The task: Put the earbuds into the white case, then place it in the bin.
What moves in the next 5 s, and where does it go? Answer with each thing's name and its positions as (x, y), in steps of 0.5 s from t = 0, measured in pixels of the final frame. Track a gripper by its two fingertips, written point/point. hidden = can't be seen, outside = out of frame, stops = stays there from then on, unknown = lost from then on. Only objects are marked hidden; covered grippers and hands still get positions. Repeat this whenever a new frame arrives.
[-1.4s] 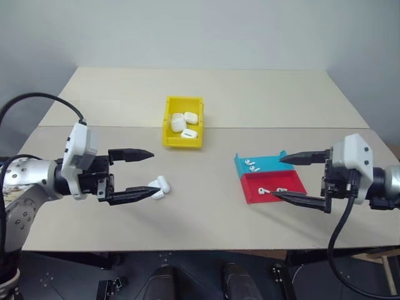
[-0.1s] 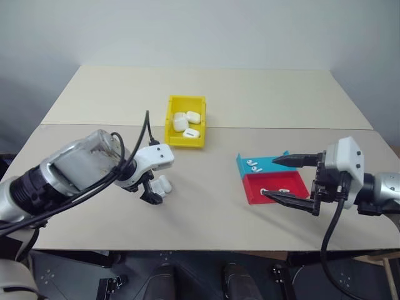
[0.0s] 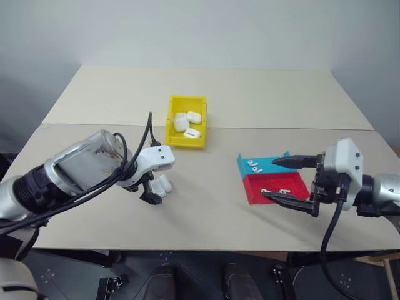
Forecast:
white earbud case: (160, 187) (157, 174) (154, 162) (157, 136) (162, 162) (167, 188) (168, 191) (168, 188) stops
left gripper: (154, 177)/(161, 201) (154, 166)/(163, 188) (155, 155)/(165, 175) (159, 131)/(171, 148) (161, 156)/(170, 174) (163, 181)/(169, 201) (164, 183)/(168, 204) (163, 180)/(167, 201) (161, 180)/(164, 202) (159, 179)/(161, 203) (159, 179)/(160, 203)

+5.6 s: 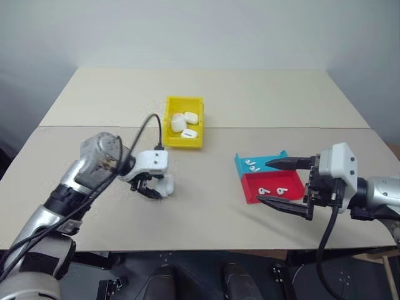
white earbud case: (164, 186) (188, 121) (222, 133) (221, 141) (219, 144) (217, 148) (215, 140) (215, 133) (221, 131) (226, 135) (226, 136)
white earbud: (264, 191) (264, 191) (264, 191) (264, 191) (264, 191) (264, 191) (262, 163) (258, 122) (240, 103) (231, 118) (232, 122)
left gripper: (160, 179)/(162, 197) (186, 119)/(200, 138) (220, 131)/(234, 154) (218, 138)/(231, 164) (217, 140)/(230, 166) (215, 142)/(227, 170) (213, 137)/(226, 164) (213, 130)/(226, 157) (218, 130)/(232, 156) (223, 133)/(236, 159) (224, 134)/(235, 160)
right gripper: (265, 164)/(256, 197) (271, 152)/(259, 183) (281, 156)/(273, 184) (270, 169)/(265, 186) (264, 180)/(261, 192) (261, 186)/(260, 195) (260, 160)/(258, 167) (256, 119)/(253, 126) (239, 96)/(234, 106) (230, 111)/(225, 121) (231, 116)/(226, 126)

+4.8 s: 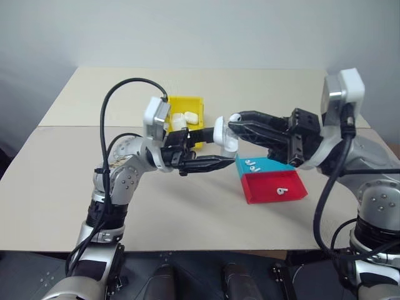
white earbud case: (226, 136) (226, 137) (225, 139) (219, 129) (214, 130) (209, 133) (206, 133) (206, 133) (206, 133) (206, 128) (208, 126)
white earbud: (233, 121) (229, 124) (230, 133) (223, 123) (218, 123) (212, 126) (209, 126) (209, 126) (208, 127) (210, 121) (212, 121)
white earbud: (251, 163) (251, 163) (251, 163) (251, 163) (251, 163) (251, 163) (251, 163) (247, 162) (247, 161) (248, 137) (251, 111)
left gripper: (224, 134)/(236, 160) (224, 134)/(235, 161) (223, 136)/(234, 164) (216, 127)/(229, 153) (212, 127)/(226, 152) (207, 130)/(221, 155) (203, 130)/(218, 155) (203, 129)/(218, 154) (203, 131)/(218, 156) (204, 126)/(217, 151) (206, 125)/(218, 149)
right gripper: (233, 115)/(227, 124) (227, 117)/(224, 127) (235, 111)/(227, 138) (251, 116)/(245, 146) (250, 133)/(251, 154) (245, 151)/(249, 162) (245, 158)/(248, 165) (244, 158)/(247, 163) (244, 158)/(246, 163) (247, 133)/(246, 140) (252, 107)/(249, 113)

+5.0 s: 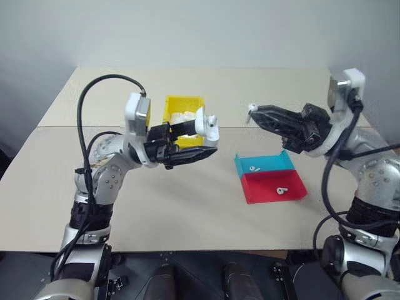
white earbud case: (208, 126) (212, 128) (212, 129) (213, 129) (214, 128) (230, 143) (237, 151) (232, 138) (210, 101) (198, 113) (193, 129)
white earbud: (212, 121) (217, 122) (217, 123) (217, 123) (219, 121) (234, 136) hidden hidden hidden hidden hidden
white earbud: (251, 111) (231, 117) (222, 125) (219, 130) (220, 132) (236, 147) hidden hidden hidden hidden hidden
left gripper: (206, 125)/(218, 149) (210, 126)/(223, 150) (211, 128)/(223, 151) (211, 128)/(223, 150) (212, 126)/(225, 149) (228, 139)/(239, 162) (235, 146)/(244, 168) (229, 133)/(240, 153) (204, 98)/(222, 108) (190, 108)/(209, 112) (177, 111)/(201, 110)
right gripper: (252, 107)/(249, 113) (233, 113)/(228, 120) (223, 120)/(219, 128) (220, 124)/(215, 135) (229, 134)/(225, 148) (228, 124)/(226, 131) (227, 132)/(226, 135) (234, 126)/(233, 129) (250, 99)/(249, 102) (242, 107)/(241, 110) (237, 114)/(237, 117)

